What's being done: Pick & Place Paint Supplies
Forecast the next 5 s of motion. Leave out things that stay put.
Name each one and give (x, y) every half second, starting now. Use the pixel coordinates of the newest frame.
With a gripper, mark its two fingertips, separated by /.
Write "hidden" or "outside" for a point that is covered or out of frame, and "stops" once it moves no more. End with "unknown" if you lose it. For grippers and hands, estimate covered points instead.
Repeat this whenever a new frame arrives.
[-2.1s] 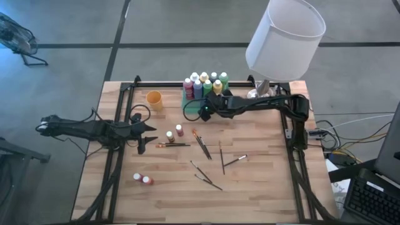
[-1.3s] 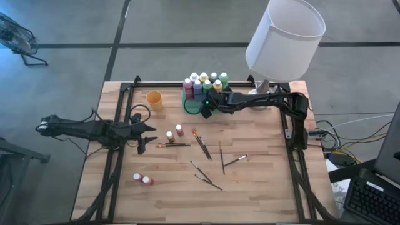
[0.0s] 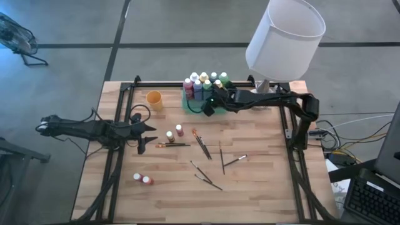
robot's left gripper: (156, 130)/(157, 138) (156, 130)/(157, 138) (156, 130)/(157, 138) (156, 130)/(157, 138) (156, 130)/(157, 138) (155, 123)/(157, 131) (159, 120)/(162, 128) (156, 107)/(159, 115) (165, 109)/(168, 118) (172, 113)/(176, 124) (175, 114)/(182, 122)
robot's right gripper: (210, 96)/(214, 94) (228, 109)/(229, 108) (246, 126)/(246, 126) (261, 129)/(261, 129) (269, 126)/(269, 125) stops

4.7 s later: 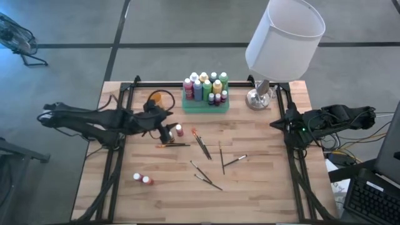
robot's left gripper: (172, 113)/(177, 122) (176, 116)/(183, 123) (171, 123)/(178, 128) (174, 125)/(181, 128) stops

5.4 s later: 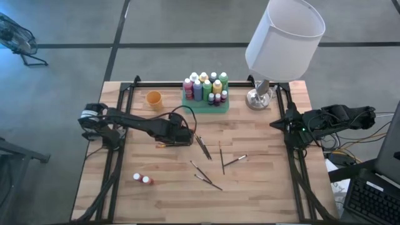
small red paint bottle: hidden hidden (196, 109) (202, 102) hidden hidden hidden hidden hidden hidden hidden
robot's left gripper: (177, 126)/(182, 127) (180, 121)/(185, 123) (193, 103)/(198, 105) (199, 95)/(204, 97) (199, 92)/(204, 94) (200, 92)/(204, 94) (201, 94)/(206, 96) (202, 94)/(207, 96) (202, 94)/(208, 96) (201, 90)/(208, 94) (195, 91)/(201, 95)

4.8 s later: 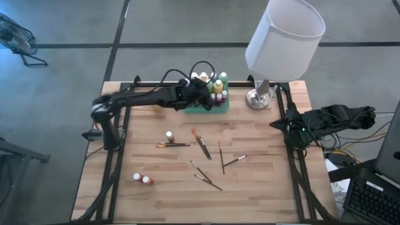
robot's left gripper: (199, 88)/(206, 92) (186, 99)/(192, 105) (177, 122)/(182, 129) (164, 129)/(170, 135) (165, 134)/(170, 139) (165, 135)/(170, 140) (165, 134)/(169, 139) (166, 133)/(170, 137) (165, 132)/(171, 136) stops

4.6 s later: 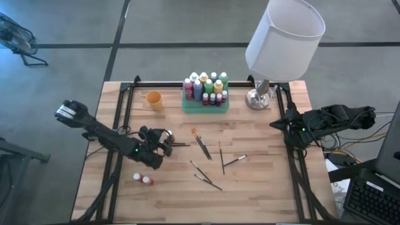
small brown paint bottle: (171, 136) (170, 135) (169, 134) (179, 122) (190, 106) (195, 102) (198, 98) stops
robot's left gripper: (165, 130)/(172, 135) (166, 129)/(172, 134) (168, 129)/(171, 132) (173, 120)/(177, 123) (186, 100)/(191, 103) (193, 91)/(197, 93) (195, 92)/(199, 94) (196, 92)/(200, 94) (198, 93)/(202, 95) stops

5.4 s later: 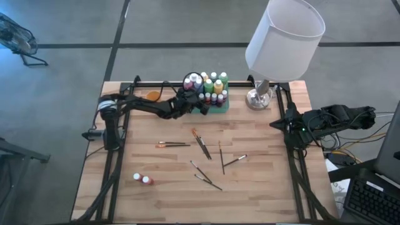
robot's left gripper: (198, 92)/(205, 97) (193, 87)/(201, 93) (181, 103)/(187, 111) (166, 136)/(168, 147) (150, 165)/(149, 177) (143, 175)/(141, 188) (145, 178)/(145, 190) (146, 174)/(147, 184) stops

